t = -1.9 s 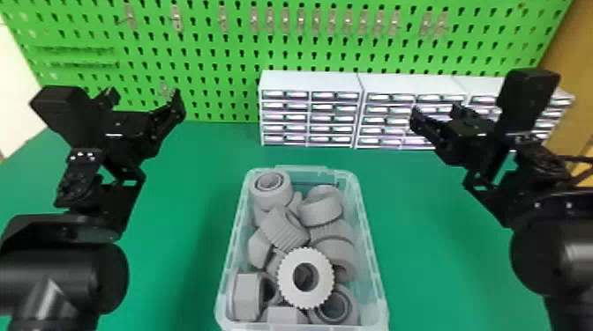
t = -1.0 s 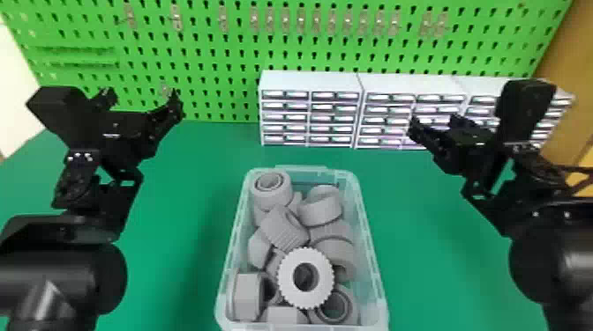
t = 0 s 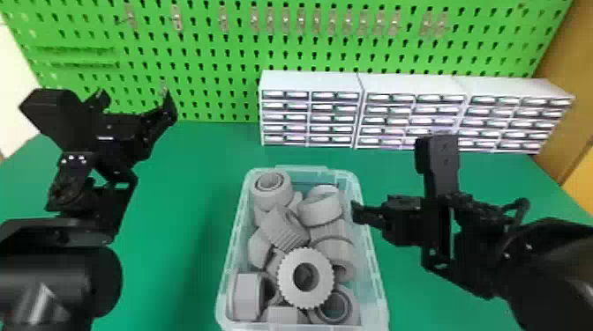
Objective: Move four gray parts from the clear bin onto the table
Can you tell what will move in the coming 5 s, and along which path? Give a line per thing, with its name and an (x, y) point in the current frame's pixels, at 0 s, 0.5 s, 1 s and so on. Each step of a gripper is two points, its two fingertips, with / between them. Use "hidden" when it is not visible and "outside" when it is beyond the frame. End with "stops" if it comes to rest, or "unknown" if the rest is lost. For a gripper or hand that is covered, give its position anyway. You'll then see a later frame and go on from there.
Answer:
robot's left gripper: (113, 90)/(171, 92) (118, 92)/(176, 94) (122, 92)/(179, 94) (124, 90)/(181, 92) (124, 85)/(182, 88) (129, 84)/(186, 87) stops
robot's right gripper: (354, 201)/(386, 196) (360, 242)/(391, 230) (345, 259)/(373, 243) (343, 261)/(370, 244) (337, 259)/(363, 241) (331, 250)/(357, 233) (320, 245)/(346, 230) (314, 261)/(339, 246) (312, 268)/(336, 251) (310, 272)/(334, 254) (308, 271)/(332, 253)

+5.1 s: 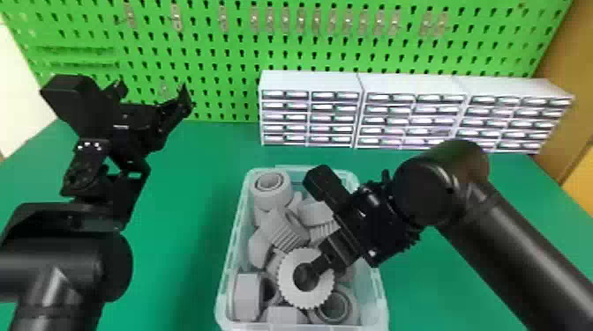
gray toothed gear: (306, 277) (306, 277) (308, 271) (308, 254) (309, 218) (349, 186) (403, 178) (430, 216) (431, 252) (425, 274) (426, 279)
robot's left gripper: (130, 81)/(187, 85) (129, 83)/(185, 86) (128, 85)/(184, 88) (127, 88)/(183, 91) (132, 92)/(188, 96) (129, 102)/(185, 107) (127, 106)/(183, 110) (131, 111)/(186, 115) (137, 114)/(191, 118) stops
robot's right gripper: (307, 271)/(332, 254) (308, 272)/(331, 256) (313, 261)/(322, 254) (313, 248)/(322, 241) (318, 209)/(328, 204) (360, 180)/(372, 176) (415, 174)/(428, 173) (456, 207)/(470, 208) (438, 253)/(450, 253) (435, 272)/(447, 272) (435, 276)/(448, 276)

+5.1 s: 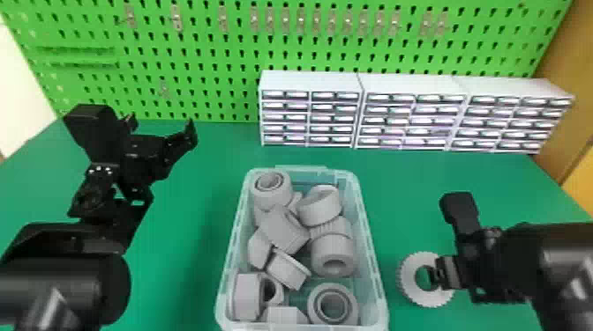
gray toothed gear: (426, 279) (426, 280) (449, 298) (450, 309) stops
robot's right gripper: (435, 276)/(448, 275) (429, 276)/(454, 273) (424, 272)/(455, 268) (422, 267)/(453, 263) (400, 223)/(430, 217) (354, 207)/(382, 198) (332, 232)/(358, 222) (317, 239)/(340, 230) (319, 230)/(343, 222) (316, 230)/(340, 222) (304, 227)/(326, 219)

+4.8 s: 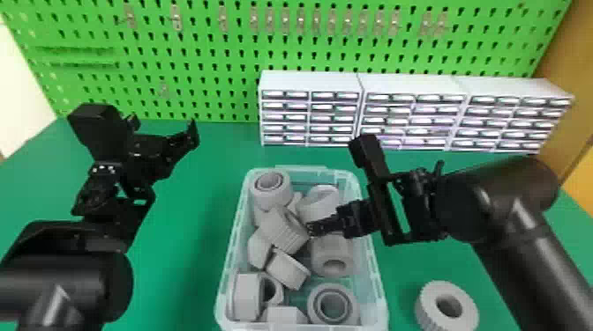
gray toothed gear: (284, 230) (284, 230) (284, 230) (284, 230) (284, 230) (284, 232) (283, 232) (283, 232) (282, 226) (280, 209) (284, 187)
gray bearing ring: (320, 207) (320, 207) (320, 207) (318, 206) (318, 206) (320, 209) (320, 211) (319, 212) (316, 212) (307, 217) (297, 223)
robot's right gripper: (307, 226)/(329, 219) (299, 226)/(320, 218) (285, 230)/(305, 220) (276, 232)/(295, 222) (274, 232)/(292, 221) (271, 233)/(288, 221) (268, 233)/(285, 220) (262, 237)/(279, 225) (264, 236)/(272, 229) (260, 229)/(269, 221) (256, 193)/(265, 186)

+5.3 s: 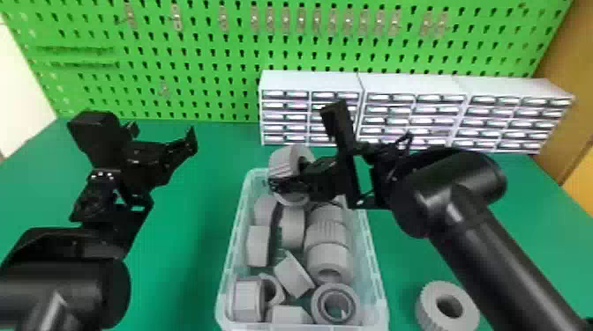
gray toothed gear: (293, 170) (342, 167) (386, 184) (410, 209) (418, 223) (416, 233) (419, 244) (419, 245) (423, 250) (419, 255) (417, 256)
robot's left gripper: (143, 124)/(194, 128) (140, 124)/(192, 128) (140, 125)/(192, 129) (144, 125)/(195, 129) (147, 125)/(198, 129) (156, 129)/(206, 133) stops
robot's right gripper: (268, 180)/(277, 173) (319, 170)/(329, 165) (365, 192)/(375, 188) (387, 214)/(399, 211) (394, 228)/(406, 225) (393, 237)/(404, 234) (394, 251)/(405, 247) (394, 252)/(405, 248) (392, 255)/(413, 248) (393, 253)/(415, 246) (392, 244)/(414, 237)

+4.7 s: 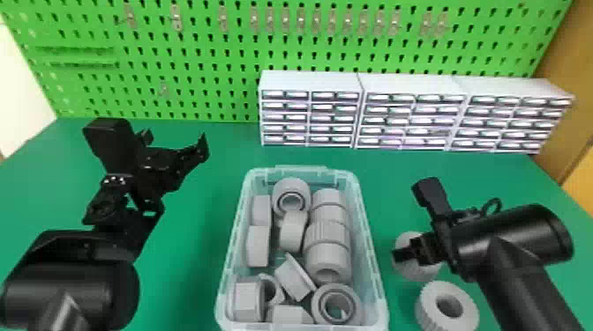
robot's right gripper: (394, 253)/(416, 246) (390, 230)/(412, 223) (371, 208)/(393, 198) (345, 201)/(365, 189) (327, 209)/(347, 195) (326, 214)/(345, 199) (327, 211)/(346, 196) (318, 204)/(336, 188) (308, 205)/(325, 188) (297, 200)/(314, 183) (301, 204)/(318, 187)

